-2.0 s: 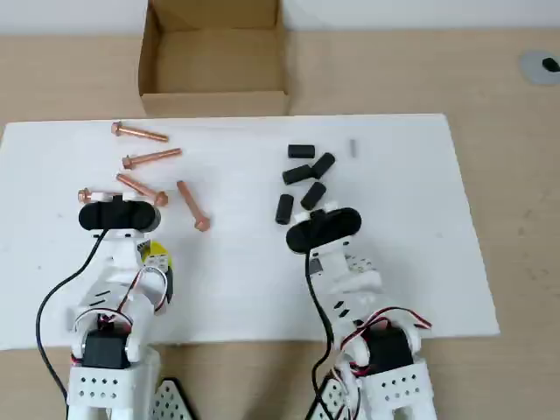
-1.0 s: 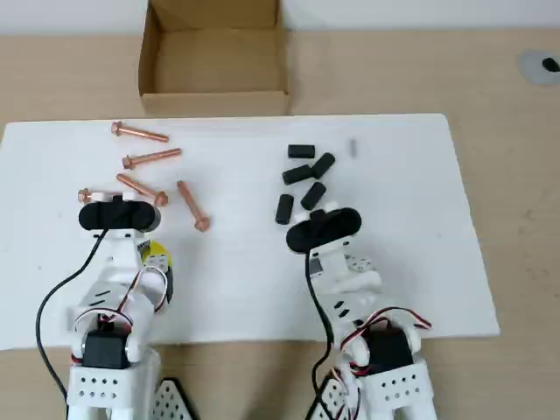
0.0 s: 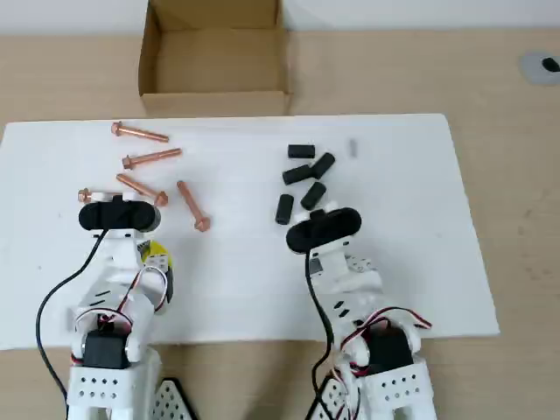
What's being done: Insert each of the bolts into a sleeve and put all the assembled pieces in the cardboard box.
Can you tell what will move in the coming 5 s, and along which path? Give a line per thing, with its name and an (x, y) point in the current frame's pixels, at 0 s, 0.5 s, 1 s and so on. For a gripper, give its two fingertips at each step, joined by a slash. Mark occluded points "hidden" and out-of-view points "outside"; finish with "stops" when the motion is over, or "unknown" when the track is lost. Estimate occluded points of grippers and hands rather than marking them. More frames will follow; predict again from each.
left gripper: (136, 238)/(145, 239) (136, 238)/(145, 238) (136, 237)/(145, 238) (135, 236)/(145, 236) (129, 230)/(139, 230) (114, 223)/(125, 224) (92, 220)/(103, 217) (77, 231)/(87, 220) (69, 236)/(78, 218) (82, 232)/(86, 207) (79, 224)/(80, 196)
right gripper: (323, 244)/(333, 241) (323, 244)/(333, 241) (323, 244)/(333, 241) (323, 244)/(333, 241) (334, 243)/(345, 240) (357, 235)/(368, 233) (356, 212)/(370, 208) (345, 202)/(360, 194) (325, 209)/(344, 199) (320, 212)/(342, 201) (318, 213)/(342, 203)

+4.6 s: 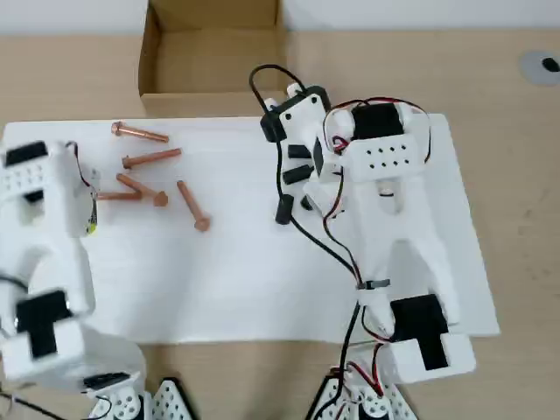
copper bolt: (110, 195) (110, 195) (110, 195) (110, 195) (111, 201) (111, 203) (107, 205) (97, 202) (101, 222) stops
left gripper: (86, 231)/(88, 204) (77, 223)/(78, 195) (72, 215)/(72, 187) (80, 211)/(81, 186) (87, 215)/(89, 191) (90, 214)/(93, 194) (89, 205)/(94, 195) (78, 194)/(87, 186) (90, 204)/(101, 200) (94, 201)/(108, 198) (94, 203)/(108, 199)
right gripper: (319, 213)/(342, 201) (317, 214)/(342, 203) (316, 214)/(341, 205) (316, 214)/(341, 205) (316, 214)/(341, 205) (316, 214)/(341, 205) (317, 213)/(341, 203) (320, 203)/(342, 194) (316, 181)/(339, 177) (349, 191)/(372, 186) (348, 218)/(371, 216)

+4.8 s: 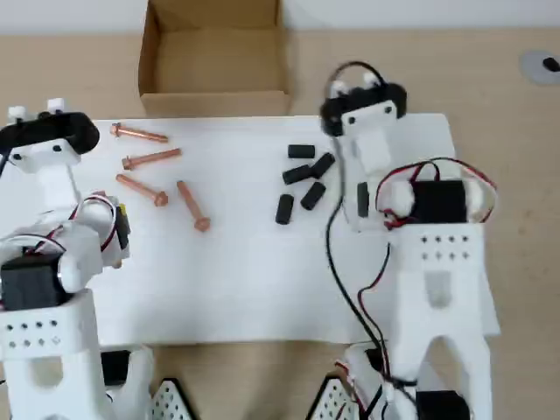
copper bolt: (107, 228) (102, 213) (112, 232) (115, 240) (115, 240) (115, 240) (115, 240) (115, 240) (114, 235) (112, 227) (103, 210)
black sleeve: (284, 209) (284, 209) (284, 209) (284, 209) (284, 209) (284, 209) (284, 209) (283, 210) (283, 204) (284, 192) hidden
left gripper: (95, 207)/(109, 204) (92, 196)/(107, 192) (101, 214)/(114, 210) (104, 221)/(117, 217) (104, 221)/(117, 217) (104, 221)/(117, 217) (104, 221)/(117, 217) (104, 221)/(117, 217) (102, 216)/(115, 212) (98, 207)/(112, 203) (91, 194)/(106, 189)
right gripper: (361, 220)/(383, 216) (328, 214)/(352, 217) (298, 212)/(321, 213) (283, 212)/(307, 212) (280, 213)/(305, 214) (274, 212)/(298, 214) (271, 210)/(294, 214) (272, 209)/(292, 214) (274, 203)/(292, 207) (275, 191)/(294, 196) (279, 144)/(299, 142)

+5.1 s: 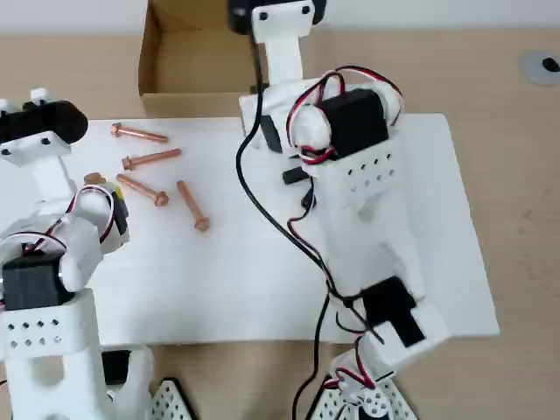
copper bolt: (101, 206) (101, 206) (96, 202) (88, 199) stops
black sleeve: hidden hidden hidden (253, 255) (252, 251) (252, 251) (250, 253) (248, 255) (242, 261) stops
left gripper: (89, 192)/(104, 186) (89, 192)/(104, 186) (85, 193)/(100, 187) (77, 194)/(92, 189) stops
right gripper: (280, 133)/(300, 129) (278, 209)/(297, 203) (261, 242)/(279, 233) (243, 262)/(260, 251) (243, 258)/(259, 246) (243, 258)/(259, 246) (241, 260)/(257, 248) (239, 262)/(255, 250) (233, 267)/(248, 255) stops

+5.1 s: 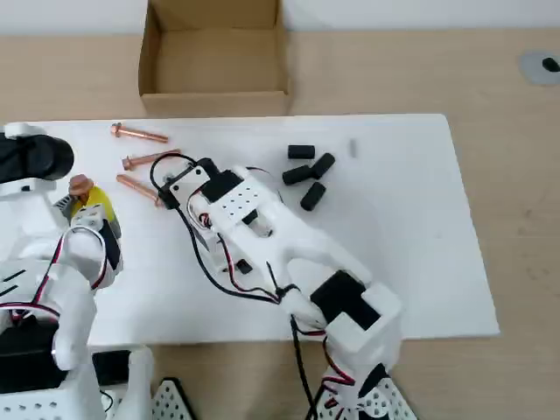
copper bolt: (87, 197) (87, 197) (83, 190) (81, 189) (78, 184) (96, 182) (151, 198) (173, 199) (177, 191) (194, 199) (198, 205)
black sleeve: (241, 262) (241, 262) hidden (291, 174) (278, 191) (249, 207) (232, 224) (225, 231) (219, 239) stops
left gripper: (76, 194)/(91, 188) (76, 193)/(92, 188) (72, 190)/(88, 184) (70, 190)/(86, 184) (67, 186)/(84, 178) (86, 185)/(104, 178) (140, 198)/(160, 197) (162, 198)/(183, 198) (166, 190)/(187, 190) (184, 198)/(205, 199) (188, 203)/(208, 205)
right gripper: (230, 268)/(248, 254) (232, 265)/(247, 254) (240, 218)/(258, 207) (263, 192)/(288, 181) (263, 200)/(288, 186) (238, 214)/(258, 198) (221, 231)/(240, 215) (214, 238)/(233, 221) (208, 245)/(226, 229) stops

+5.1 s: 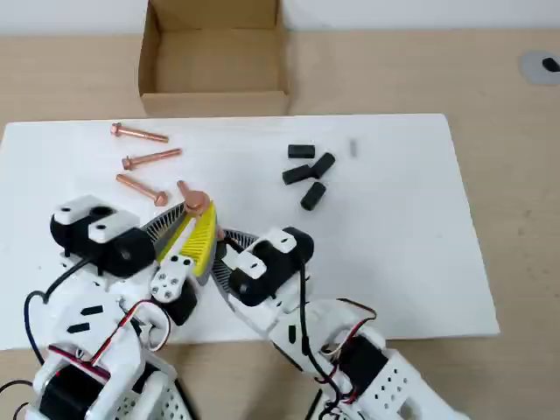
copper bolt: (198, 206) (199, 206) (208, 212) (210, 219) (215, 234) (215, 237) (226, 229) (249, 183) (238, 94) hidden hidden
black sleeve: (216, 241) (216, 241) (217, 241) (217, 241) (217, 241) (216, 242) (227, 235) (253, 213) hidden hidden hidden
left gripper: (188, 204)/(208, 206) (189, 204)/(209, 207) (199, 210)/(218, 213) (200, 216)/(219, 219) (204, 230)/(226, 235) (204, 232)/(227, 239) (197, 230)/(225, 239) (179, 211)/(212, 217) (141, 172)/(175, 170) (152, 187)/(182, 183) (153, 188)/(184, 186)
right gripper: (207, 248)/(225, 232) (207, 247)/(224, 231) (207, 247)/(226, 231) (207, 247)/(226, 231) (207, 247)/(226, 231) (206, 248)/(225, 232) (216, 239)/(236, 224) (238, 195)/(260, 183) (223, 98)/(245, 88) (216, 31)/(237, 24) (235, 37)/(255, 31)

